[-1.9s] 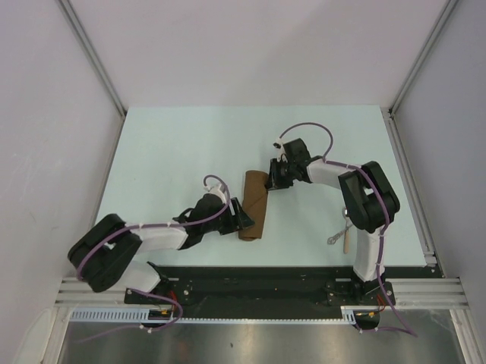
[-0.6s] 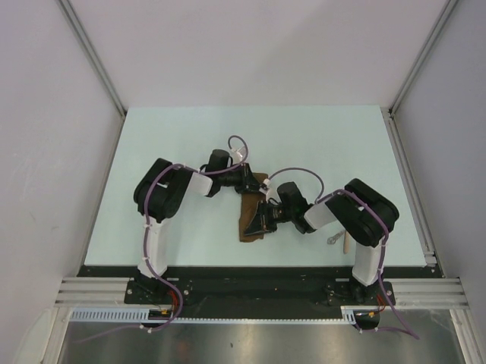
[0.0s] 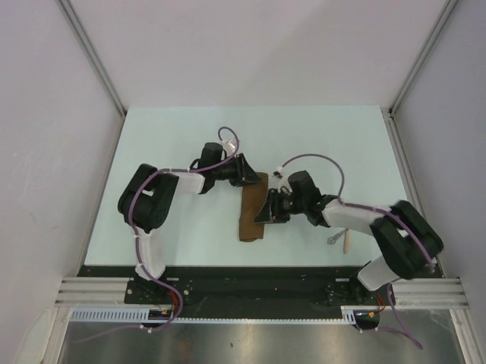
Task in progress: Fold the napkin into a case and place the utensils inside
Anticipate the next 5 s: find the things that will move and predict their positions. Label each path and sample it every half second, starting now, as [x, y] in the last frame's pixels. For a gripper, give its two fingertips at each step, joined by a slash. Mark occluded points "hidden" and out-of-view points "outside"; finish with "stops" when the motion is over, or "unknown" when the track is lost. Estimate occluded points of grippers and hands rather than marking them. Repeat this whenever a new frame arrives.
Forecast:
spoon with wooden handle: [346, 231] [346, 231] [346, 231] [346, 231] [346, 231] [346, 231] [346, 231] [335, 221] [318, 207] [290, 202] [276, 200]
robot's left gripper: [258, 181]/[262, 179] [258, 176]/[267, 174] [265, 178]/[265, 178] [265, 181]/[265, 181] [256, 177]/[263, 173] [263, 168]/[271, 168] [267, 204]/[274, 207] [268, 206]/[274, 209] [278, 213]/[288, 218] [277, 217]/[288, 220] [275, 215]/[275, 215]
robot's right gripper: [255, 220]/[259, 221] [333, 204]/[348, 214] [278, 217]/[283, 218] [240, 227]/[240, 227] [245, 222]/[255, 223] [342, 198]/[355, 207] [344, 223]/[353, 229] [348, 229]/[349, 229] [327, 213]/[328, 213] [283, 199]/[283, 199] [275, 197]/[278, 198]

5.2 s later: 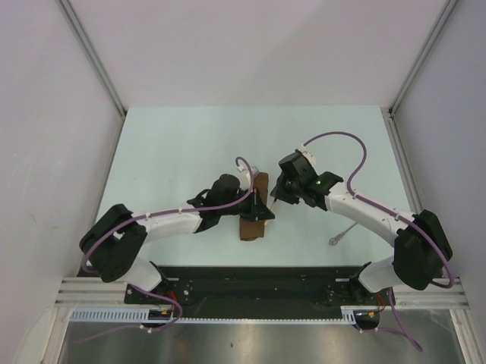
spoon with wooden handle: [275, 199] [270, 198] [263, 183] [258, 174] [254, 179] [251, 189] [250, 199] [249, 207] stops
robot's left gripper: [273, 216]/[273, 216] [270, 214]/[270, 214] [251, 216]/[255, 216] [250, 225]/[250, 225] [249, 227]/[249, 227] [248, 228]/[248, 228] [249, 228]/[249, 228] [249, 228]/[249, 228] [249, 228]/[249, 228] [249, 222]/[249, 222] [249, 220]/[250, 220]
robot's right gripper: [273, 194]/[277, 195] [271, 191]/[273, 192] [266, 179]/[266, 179] [258, 169]/[258, 169] [253, 174]/[253, 174] [250, 187]/[250, 187] [250, 198]/[250, 198] [249, 203]/[249, 203] [247, 203]/[253, 204] [278, 168]/[294, 172] [347, 218]/[357, 226]

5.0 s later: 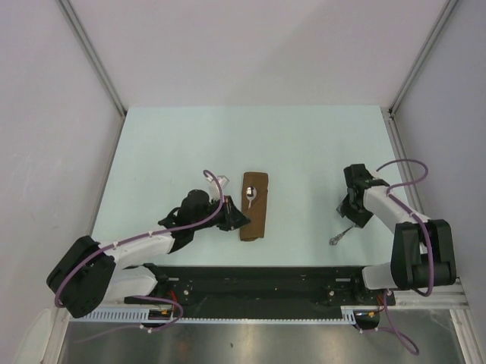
silver fork: [351, 227] [349, 226] [307, 213] [287, 205] [284, 202] [277, 193] [260, 174] [259, 177] [259, 185] [258, 195] [257, 202]
robot's left gripper: [249, 220]/[250, 220] [248, 221]/[252, 222] [266, 226]/[277, 228] [282, 231]/[282, 231] [278, 234]/[278, 234] [258, 222]/[263, 222] [250, 232]/[250, 232] stops
robot's right gripper: [345, 216]/[356, 224] [349, 224]/[351, 226] [312, 209]/[312, 209] [285, 203]/[285, 203] [284, 195]/[288, 197] [280, 184]/[280, 184] [262, 163]/[262, 163] [261, 172]/[261, 172] [261, 183]/[261, 183] [259, 192]/[259, 192] [259, 197]/[261, 197]

